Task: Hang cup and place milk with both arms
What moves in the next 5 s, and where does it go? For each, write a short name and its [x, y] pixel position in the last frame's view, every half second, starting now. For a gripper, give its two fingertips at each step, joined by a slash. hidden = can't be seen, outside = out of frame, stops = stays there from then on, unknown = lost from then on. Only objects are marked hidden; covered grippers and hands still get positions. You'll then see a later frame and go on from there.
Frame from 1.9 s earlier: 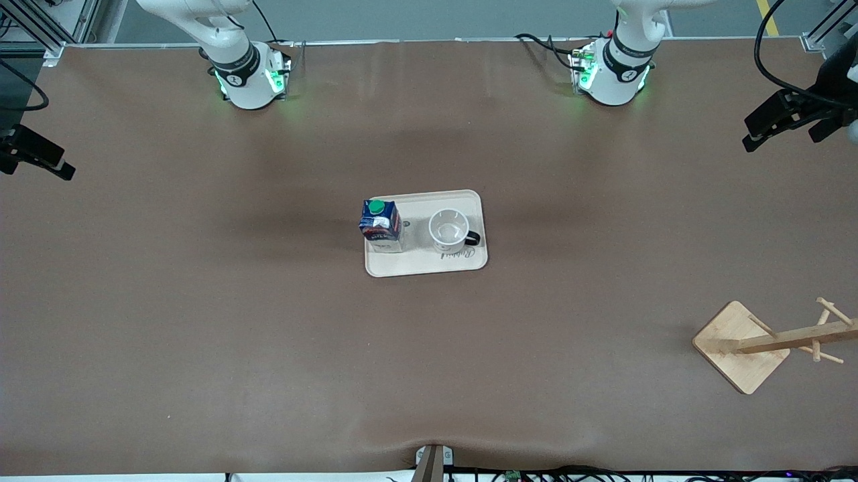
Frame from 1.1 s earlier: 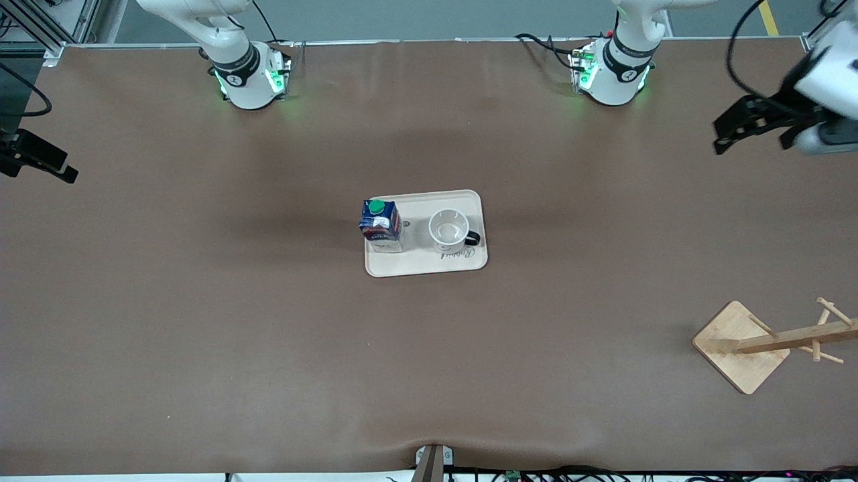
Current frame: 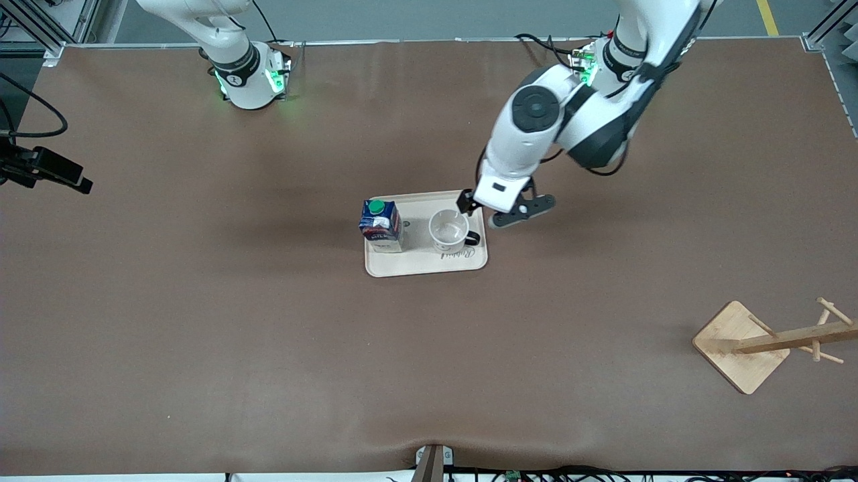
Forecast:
white smiley mug: [450, 232] [450, 232] [449, 233] [459, 242] [543, 260] [626, 278] [682, 286] [724, 288] [761, 290] [785, 289] [791, 284]
robot's left gripper: [469, 212]/[504, 199] [452, 221]/[482, 203] [448, 225]/[467, 213] [456, 234]/[458, 232] [511, 245]/[513, 244] [632, 267]/[635, 266] [730, 279]/[733, 278] [752, 289]/[756, 289] [798, 292]/[802, 293] [821, 292]/[825, 294] [831, 289]/[835, 291]
robot's right gripper: [36, 183]/[88, 188] [42, 186]/[93, 191] [51, 204]/[101, 209] [71, 214]/[117, 217] [101, 219]/[145, 223] [135, 217]/[173, 219] [198, 222]/[227, 228] [304, 209]/[338, 223] [345, 197]/[379, 213] [359, 205]/[395, 218] [366, 209]/[400, 221]

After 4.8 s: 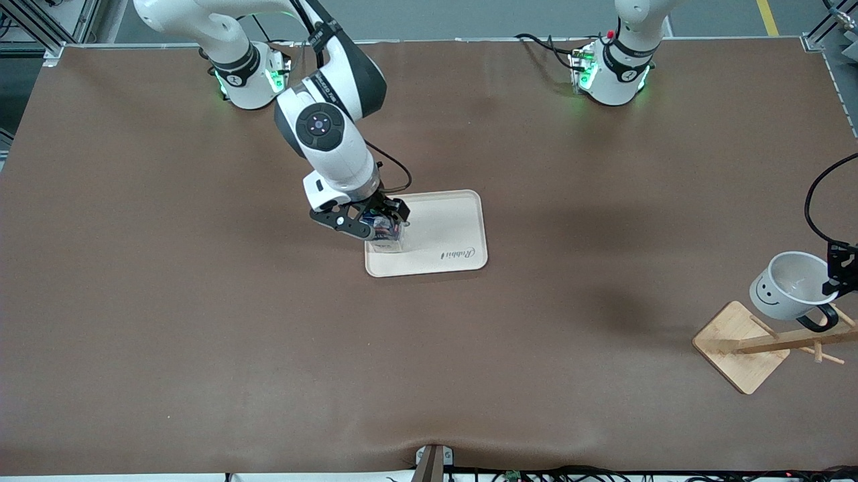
white smiley mug: [791, 287] [790, 282] [792, 280] [797, 281] [801, 281] [804, 288] [805, 300] [806, 307] [803, 312] stops
blue and white milk carton: [382, 225] [388, 222] [349, 225] [279, 232] [210, 240] [182, 238] [179, 232] [175, 228] [178, 224] stops
robot's left gripper: [827, 291]/[831, 292] [830, 288]/[834, 290] [837, 281]/[841, 283] [833, 282]/[836, 284] [836, 288]/[840, 290] [848, 288]/[852, 290] [836, 288]/outside [790, 280]/[847, 291] [762, 242]/[817, 239] [768, 210]/[828, 205] [766, 163]/[829, 155]
robot's right gripper: [362, 208]/[398, 220] [371, 212]/[394, 222] [371, 202]/[390, 215] [266, 223]/[286, 236] [149, 234]/[170, 243] [133, 231]/[153, 238] [140, 224]/[160, 230] [139, 221]/[159, 227] [125, 221]/[161, 231] [105, 234]/[142, 244] [91, 241]/[130, 251]

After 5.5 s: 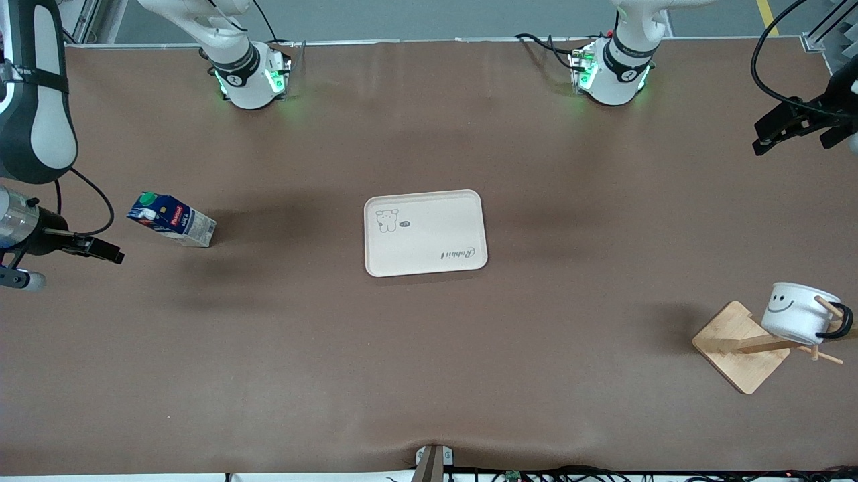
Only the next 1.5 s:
robot's right gripper: [76, 250]/[118, 259] [44, 228]/[93, 235] outside/[52, 185] [3, 149]/[55, 159]

